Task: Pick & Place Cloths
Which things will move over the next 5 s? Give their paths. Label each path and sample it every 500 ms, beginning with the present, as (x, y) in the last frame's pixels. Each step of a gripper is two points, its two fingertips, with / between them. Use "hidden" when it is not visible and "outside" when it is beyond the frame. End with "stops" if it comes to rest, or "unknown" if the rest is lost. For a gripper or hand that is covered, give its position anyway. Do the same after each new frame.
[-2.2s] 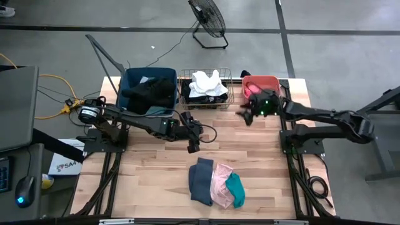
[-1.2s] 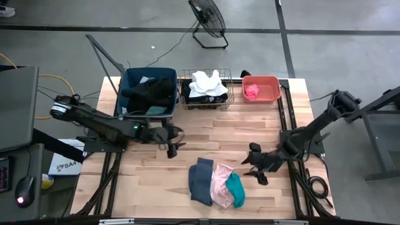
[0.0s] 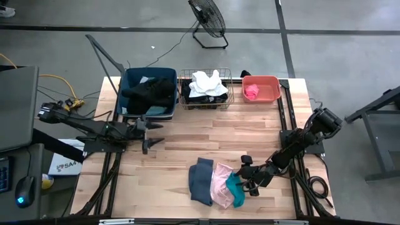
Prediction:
teal cloth: (236, 189) (235, 181) (234, 172) (233, 164) (246, 122) (256, 89) (258, 90) (261, 90) (263, 91) stops
robot's right gripper: (236, 185)/(235, 177) (237, 181)/(237, 180) (239, 179)/(239, 179) (239, 157)/(239, 157) (246, 116)/(246, 116) (267, 88)/(267, 88) (273, 83)/(274, 83) (269, 85)/(269, 85) (262, 89)/(266, 88) (258, 86)/(269, 84) (242, 98)/(248, 94)

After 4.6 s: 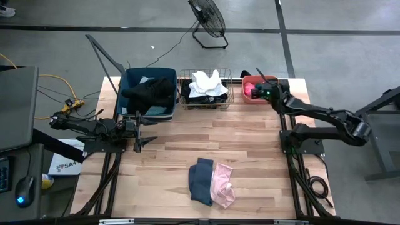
light pink cloth: (222, 186) (222, 186) (222, 186) (222, 186) (222, 186) (220, 185) (218, 183) (218, 180) (222, 169) (225, 160) (229, 165)
dark blue cloth: (201, 181) (201, 181) (201, 181) (201, 181) (201, 181) (199, 181) (196, 180) (198, 178) (207, 169) (212, 162) (212, 162)
robot's right gripper: (258, 85)/(269, 83) (238, 105)/(243, 100) (234, 140)/(235, 131) (233, 164)/(232, 153) (230, 181)/(226, 170) (228, 186)/(224, 175) (223, 180)/(221, 173) (221, 178)/(221, 178) (220, 168)/(220, 168) (225, 155)/(225, 155) (228, 156)/(228, 156)

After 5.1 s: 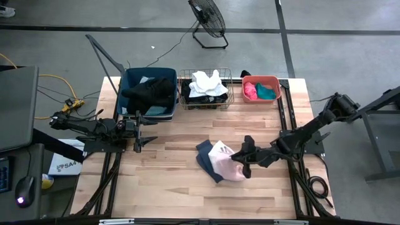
light pink cloth: (229, 166) (231, 169) (231, 170) (232, 171) (231, 171) (229, 170) (228, 170) (230, 156) (241, 126) (252, 105) (257, 87)
robot's right gripper: (230, 157)/(230, 157) (231, 160)/(231, 158) (238, 176)/(237, 168) (243, 178)/(242, 170) (241, 177)/(240, 169) (237, 174)/(237, 168) (237, 175)/(237, 175) (236, 157)/(236, 156) (247, 123)/(247, 123) (263, 96)/(263, 96) (272, 77)/(272, 77)

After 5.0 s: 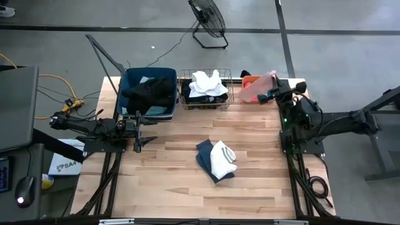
light pink cloth: (257, 87) (271, 79) (266, 79) (263, 81) (261, 84) (259, 87) stops
robot's right gripper: (272, 77)/(272, 77) (281, 66)/(281, 66) (277, 67)/(277, 67) (268, 79)/(268, 79) (270, 83)/(270, 83) (265, 89)/(265, 89) (262, 92)/(264, 92) (255, 93)/(264, 93) (258, 85)/(267, 86) (243, 98)/(251, 95) (233, 136)/(236, 128)

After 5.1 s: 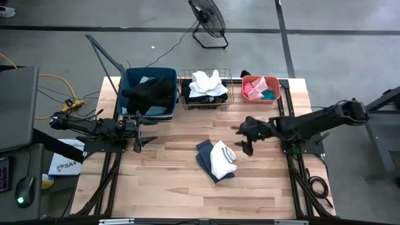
white cloth: (222, 160) (222, 160) (222, 160) (222, 159) (221, 142) (236, 111) (251, 93) (263, 85) (265, 86) (262, 87) (260, 87)
robot's right gripper: (234, 143)/(236, 134) (228, 157)/(226, 146) (225, 159)/(224, 149) (225, 153)/(225, 153) (225, 140)/(225, 139) (242, 110)/(242, 110) (258, 91)/(258, 91) (272, 84)/(272, 84) (270, 90)/(270, 90) (268, 95)/(268, 95) (265, 92)/(265, 92)

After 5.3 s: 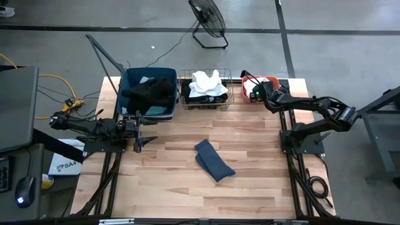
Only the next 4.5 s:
robot's right gripper: (265, 91)/(265, 91) (265, 93)/(266, 93) (259, 90)/(267, 89) (259, 97)/(263, 97) (265, 97)/(265, 97) (265, 97)/(265, 97) (261, 93)/(261, 93) (262, 81)/(262, 81) (260, 81)/(260, 81) (256, 84)/(256, 84)

